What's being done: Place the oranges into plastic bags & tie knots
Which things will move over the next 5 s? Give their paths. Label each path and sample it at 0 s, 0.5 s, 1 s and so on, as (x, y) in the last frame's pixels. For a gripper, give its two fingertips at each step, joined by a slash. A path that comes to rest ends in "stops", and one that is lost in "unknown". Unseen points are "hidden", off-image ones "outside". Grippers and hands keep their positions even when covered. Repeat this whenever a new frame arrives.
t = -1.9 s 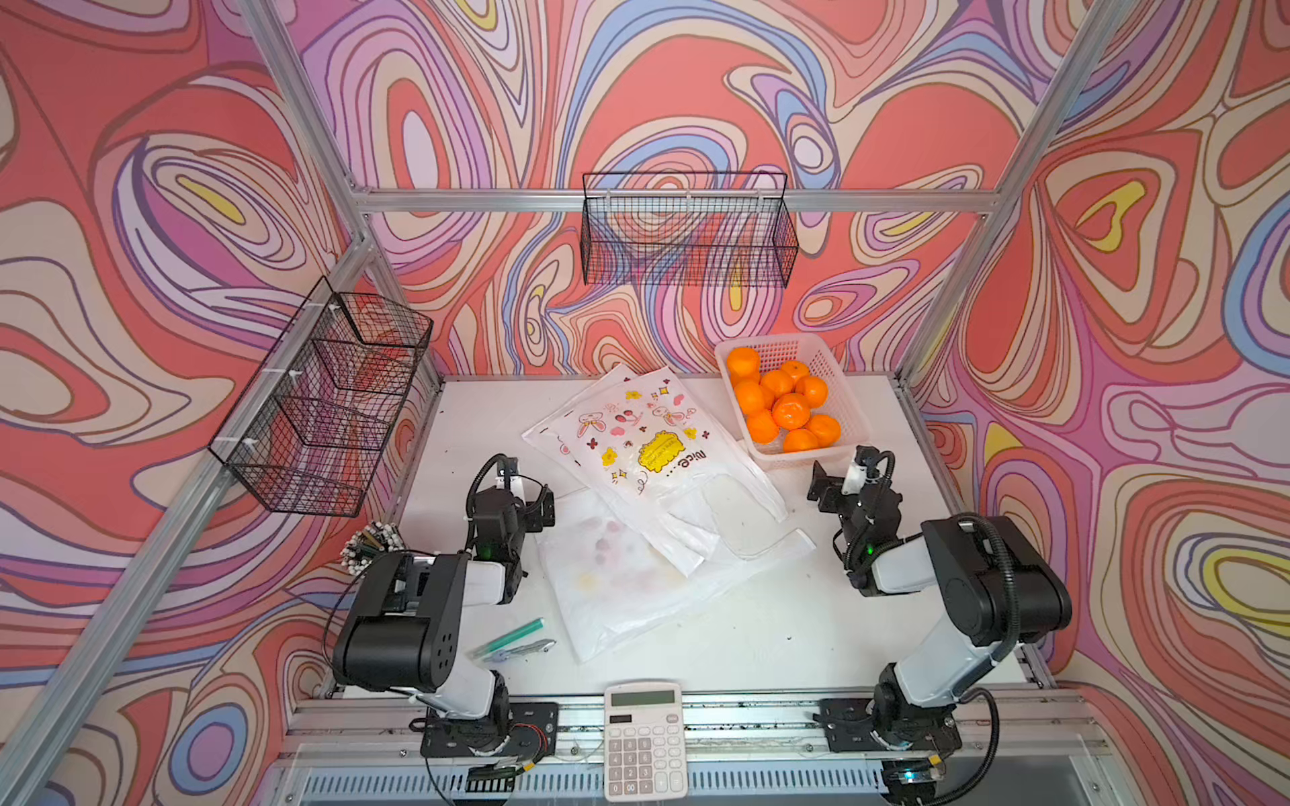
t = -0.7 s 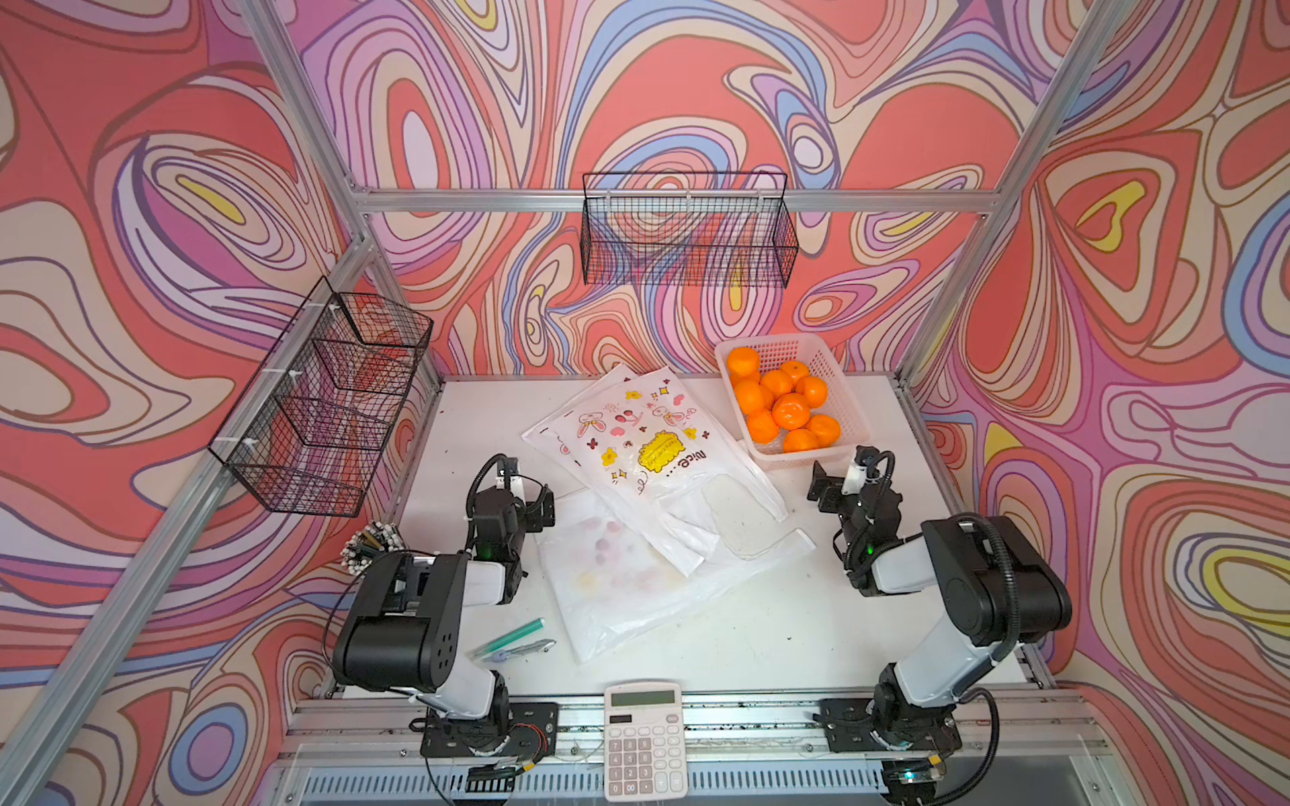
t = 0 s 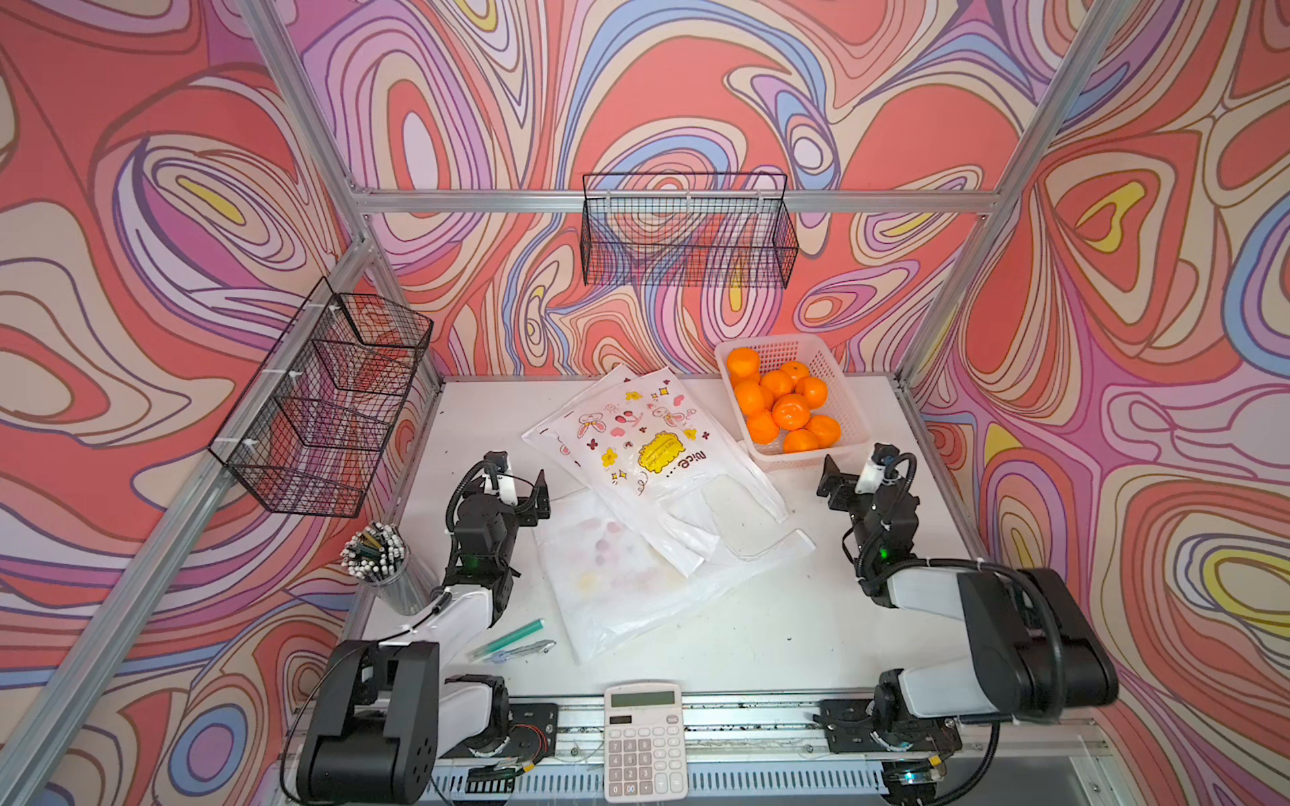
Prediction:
printed white plastic bag: (657, 459) (657, 459) (657, 459) (657, 459) (657, 459) (662, 462) (675, 476) (685, 494) stops
robot's left gripper: (494, 471)/(543, 472) (604, 439)/(637, 461) (669, 460)/(691, 492) (679, 448)/(699, 480) (682, 453)/(695, 473) (684, 456)/(684, 456) (675, 432)/(675, 432) (700, 451)/(700, 451) (703, 456)/(703, 456) (693, 451)/(693, 451) (664, 429)/(664, 429)
robot's right gripper: (827, 457)/(875, 464) (813, 445)/(850, 461) (815, 462)/(850, 480) (817, 468)/(854, 487) (816, 470)/(853, 489) (823, 471)/(861, 492) (801, 450)/(826, 469) (739, 474)/(750, 480) (719, 476)/(719, 476) (738, 487)/(748, 491) (790, 462)/(824, 481)

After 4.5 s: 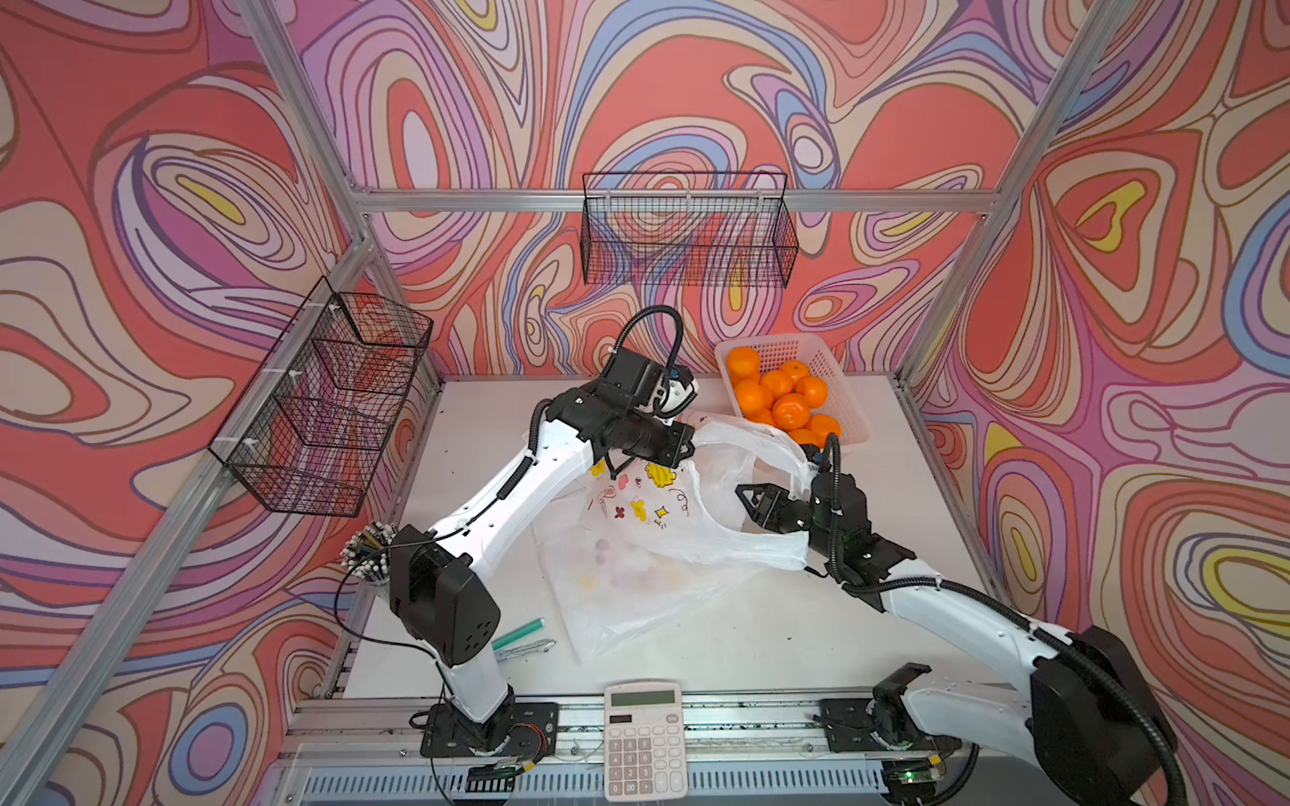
printed white plastic bag: (685, 500) (680, 492) (675, 484) (671, 478) (669, 480) (667, 481) (667, 483) (666, 487) stops
white plastic basket: (790, 397) (787, 396) (784, 396) (790, 405) (832, 453) (840, 459) stops
orange: (750, 397) (749, 401) (748, 404) (757, 416) (800, 459) (807, 467) (810, 467) (810, 467) (787, 463) (729, 466) hidden
orange: (790, 411) (791, 410) (792, 410) (801, 418) (846, 465) (852, 474) stops
orange: (742, 363) (739, 366) (736, 368) (739, 380) (764, 427) stops
orange: (776, 383) (774, 383) (772, 383) (775, 391) (800, 433) (807, 439) (808, 439) (808, 439) (808, 439) (808, 439) hidden
robot's left gripper: (693, 451)/(693, 451) (664, 429)/(664, 429) (660, 427)/(661, 426) (659, 426)/(660, 426) (658, 428)/(658, 428) (656, 430)/(656, 430) (660, 433)/(660, 433) (660, 435)/(661, 435) (663, 437)/(663, 437) (669, 443)/(669, 442) (673, 444)/(673, 444)
robot's right gripper: (738, 487)/(748, 491) (790, 462)/(824, 481) (789, 440)/(812, 469) (828, 454)/(831, 459) (889, 507)/(891, 511) (885, 481)/(919, 507) (798, 464)/(835, 481) (794, 464)/(819, 477) (796, 448)/(815, 457) (712, 463)/(723, 464) (692, 454)/(721, 458)

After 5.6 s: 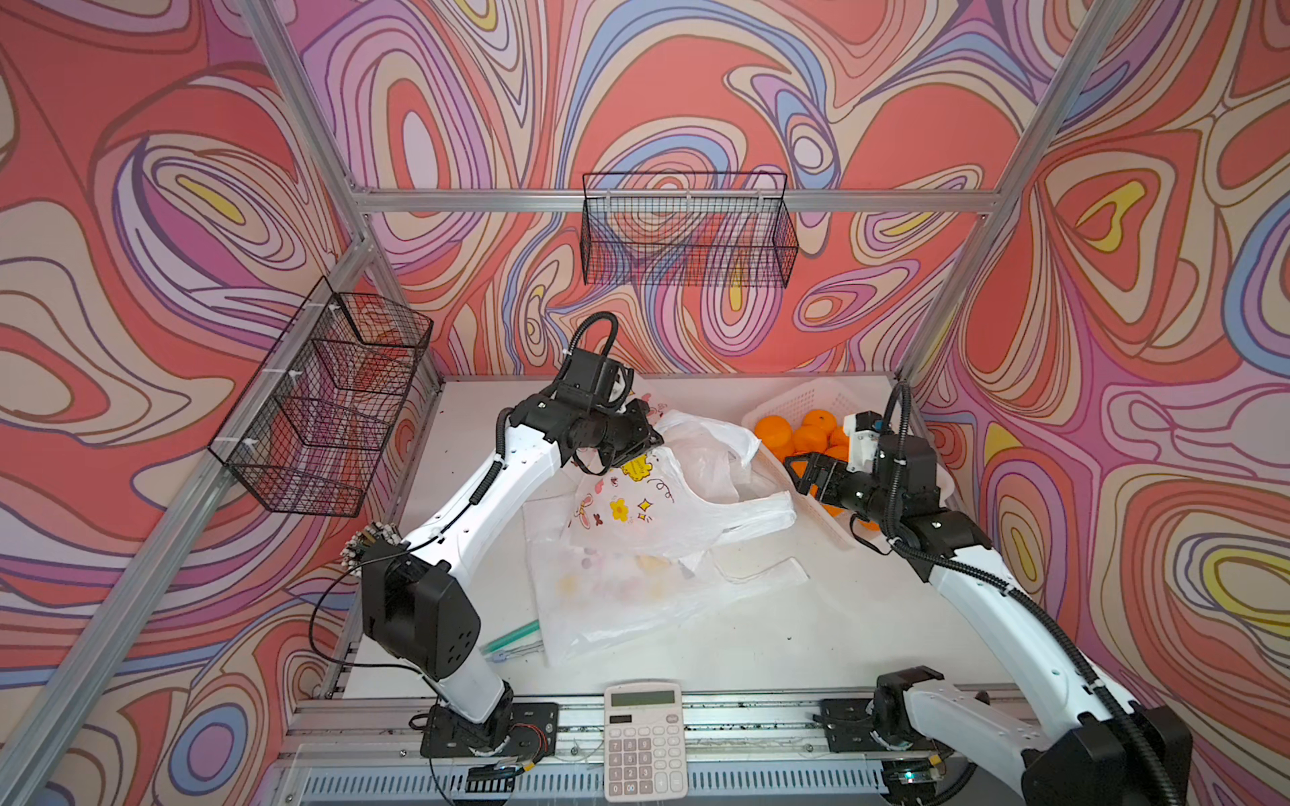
orange: hidden (853, 476) (851, 474) (825, 469) (712, 490) hidden hidden hidden hidden hidden hidden
orange: (772, 433) (772, 433) (772, 433) (772, 433) (772, 433) (772, 433) (772, 433) (772, 433) (773, 432) (774, 442) (729, 478)
robot's right gripper: (785, 460)/(823, 472) (828, 461)/(874, 476) (841, 472)/(871, 481) (812, 462)/(836, 471) (693, 484)/(711, 488) (674, 465)/(706, 473) (747, 476)/(785, 483) (774, 431)/(809, 446) (759, 421)/(781, 432) (776, 427)/(796, 437) (737, 474)/(753, 482)

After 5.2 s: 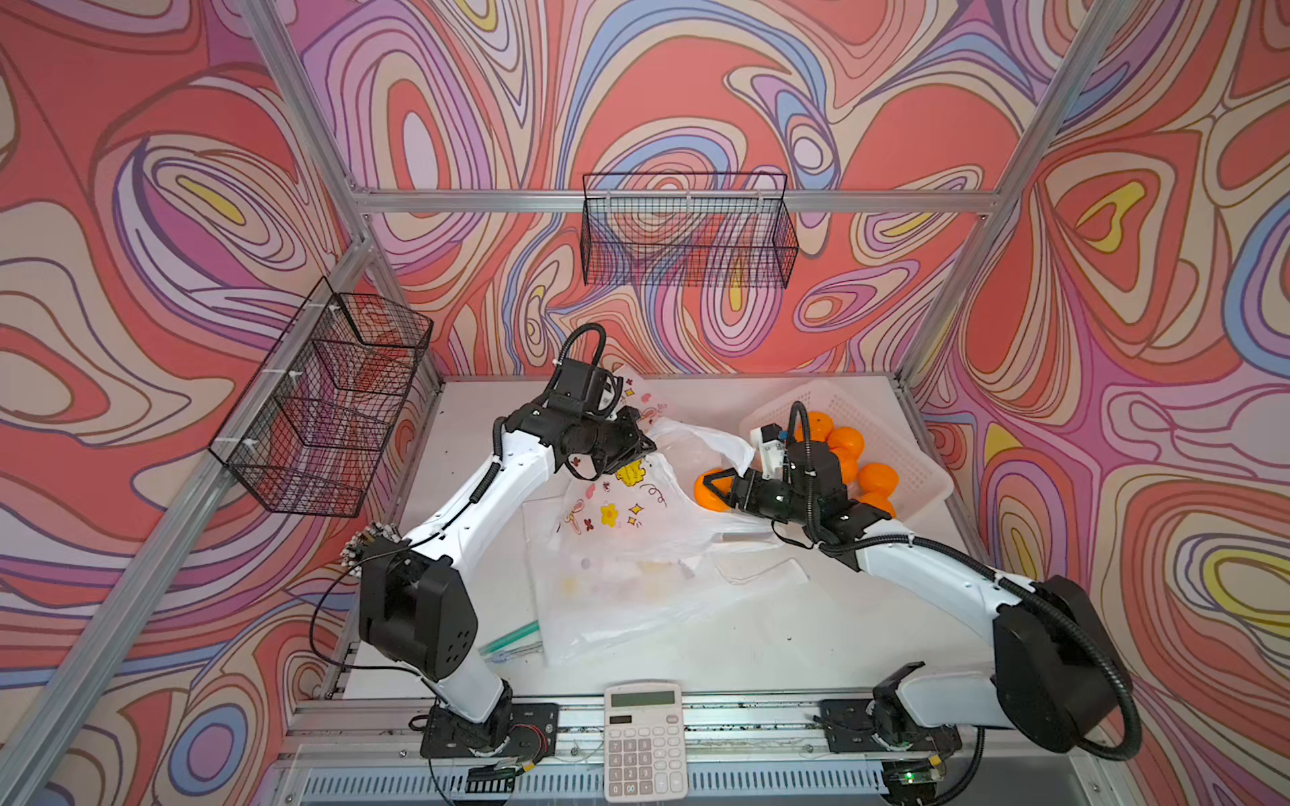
orange: (713, 490) (689, 480) hidden hidden hidden hidden hidden hidden hidden hidden hidden
orange: (808, 443) (808, 443) (808, 443) (808, 443) (806, 442) (803, 442) (806, 441) (780, 464) (712, 482) (690, 481) (688, 482)
robot's right gripper: (707, 478)/(723, 485) (662, 465)/(688, 475) (701, 468)/(734, 476) (766, 468)/(804, 479) (810, 437)/(850, 448) (788, 436)/(827, 443) (792, 439)/(819, 443) (781, 443)/(805, 450) (694, 482)/(713, 487) (654, 457)/(680, 465) (667, 458)/(698, 464)

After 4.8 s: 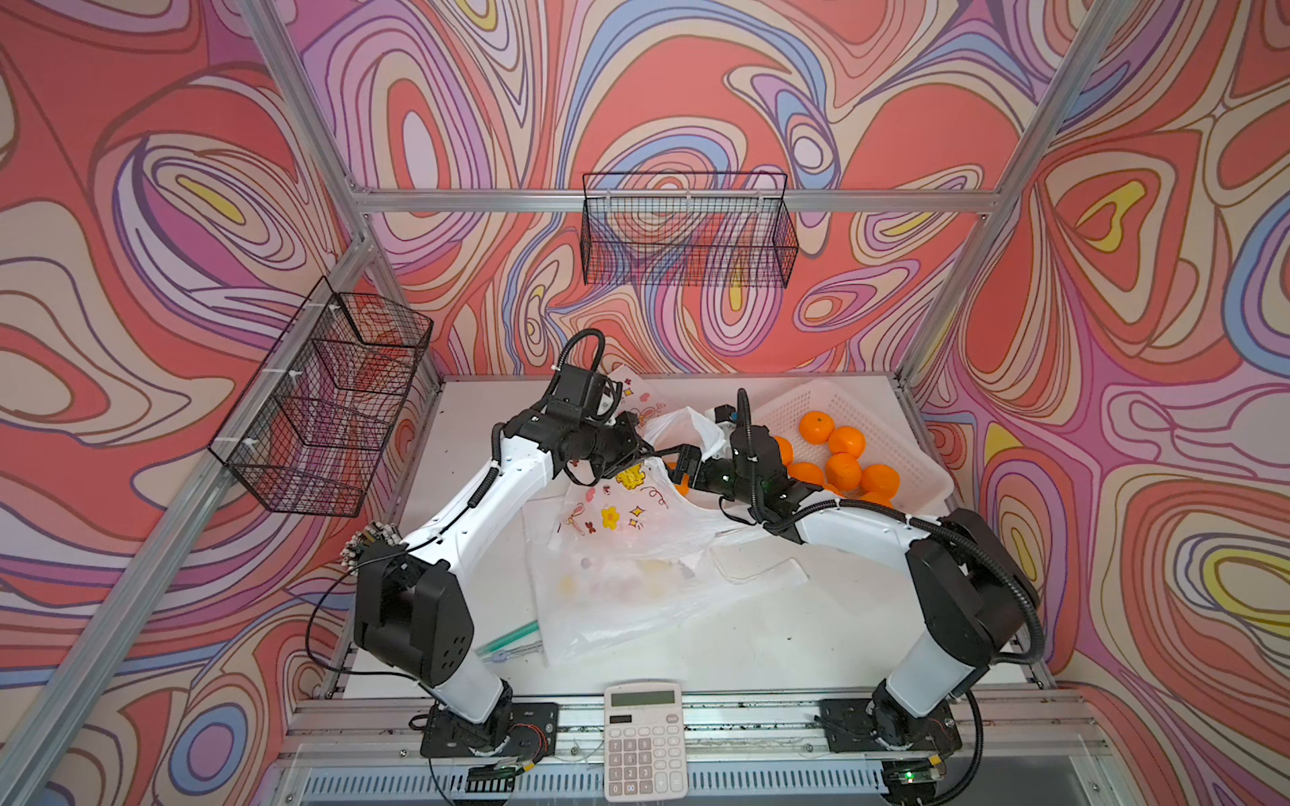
robot's left gripper: (653, 452)/(653, 452) (654, 453)/(654, 453) (655, 451)/(655, 451) (656, 451)/(656, 450) (657, 451)/(657, 451) (657, 451)/(657, 451) (658, 452)/(658, 452) (658, 453)/(658, 453) (658, 453)/(659, 452) (652, 454)/(679, 457) (729, 541)/(745, 592)
robot's right gripper: (656, 454)/(686, 462) (694, 474)/(727, 479) (740, 490)/(774, 493) (743, 464)/(769, 470) (768, 468)/(805, 450) (740, 526)/(758, 465) (730, 528)/(730, 483) (736, 512)/(733, 482) (728, 482)/(728, 482) (771, 440)/(771, 440) (778, 439)/(778, 439)

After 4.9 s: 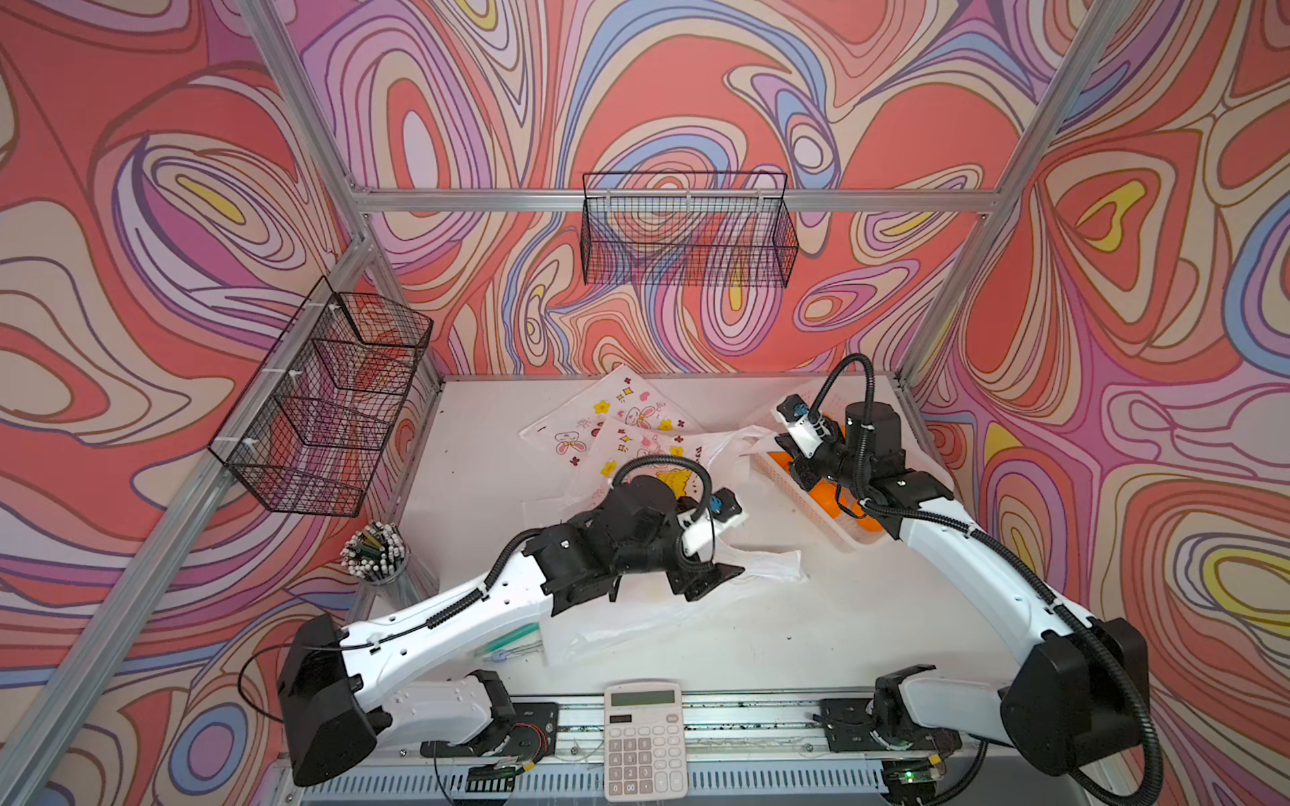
printed white plastic bag: (659, 500) (659, 498) (659, 498) (659, 498) (665, 498) (659, 469) (691, 501) (702, 522) stops
robot's left gripper: (720, 521)/(741, 566) (745, 558)/(746, 612) (754, 541)/(747, 586) (752, 536)/(748, 559) (734, 504)/(734, 504) (643, 389)/(643, 389) (665, 404)/(665, 404) (697, 443)/(697, 443) (711, 461)/(711, 461) (711, 460)/(712, 469) (681, 443)/(698, 477)
robot's right gripper: (777, 439)/(777, 439) (777, 442)/(777, 442) (776, 443)/(776, 443) (775, 444)/(775, 444) (774, 432)/(774, 432) (800, 370)/(800, 370) (825, 374)/(825, 374) (801, 408)/(828, 379) (719, 444)/(731, 400) (701, 426)/(701, 426) (705, 410)/(705, 410)

